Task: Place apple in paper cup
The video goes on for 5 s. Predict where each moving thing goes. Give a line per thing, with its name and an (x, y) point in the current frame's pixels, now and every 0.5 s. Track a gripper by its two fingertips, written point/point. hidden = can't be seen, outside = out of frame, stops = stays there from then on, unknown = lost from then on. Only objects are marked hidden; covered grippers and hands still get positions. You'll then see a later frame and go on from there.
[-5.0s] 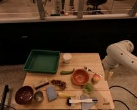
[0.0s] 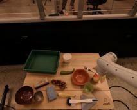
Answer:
robot's right gripper: (102, 82)/(94, 70) (101, 83)/(93, 71) (101, 84)/(93, 71) (101, 84)/(93, 71) (102, 84)/(94, 72) (102, 84)/(94, 72) (101, 84)/(93, 72) (101, 85)/(93, 73) (100, 84)/(92, 73) (97, 81)/(94, 77) (96, 79)/(96, 78)

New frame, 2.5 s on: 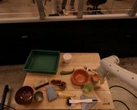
red-yellow apple: (96, 78) (96, 78) (96, 78) (96, 78) (96, 78) (96, 78) (96, 76) (95, 74) (95, 72) (95, 70) (95, 69)
robot's right gripper: (102, 84)/(94, 72) (101, 84)/(93, 72) (101, 85)/(93, 73) (100, 84)/(92, 73) (97, 81)/(94, 77) (96, 79)/(96, 78) (97, 77)/(97, 76) (97, 73)/(96, 73) (95, 70)/(95, 69) (98, 71)/(95, 67) (97, 69)/(95, 66)

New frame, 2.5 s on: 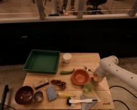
red-yellow apple: (96, 78) (96, 76) (95, 74) (95, 72) (95, 70) (95, 69) (94, 67) (94, 65) (94, 63) (94, 61) (94, 59)
robot's right gripper: (96, 79)/(96, 78) (97, 77)/(97, 76) (97, 73)/(96, 73) (95, 70)/(95, 69) (98, 71)/(95, 67) (97, 69)/(95, 66) (96, 67)/(95, 66) (95, 65)/(94, 64) (94, 64)/(93, 63) (93, 62)/(93, 61) (93, 61)/(92, 60)

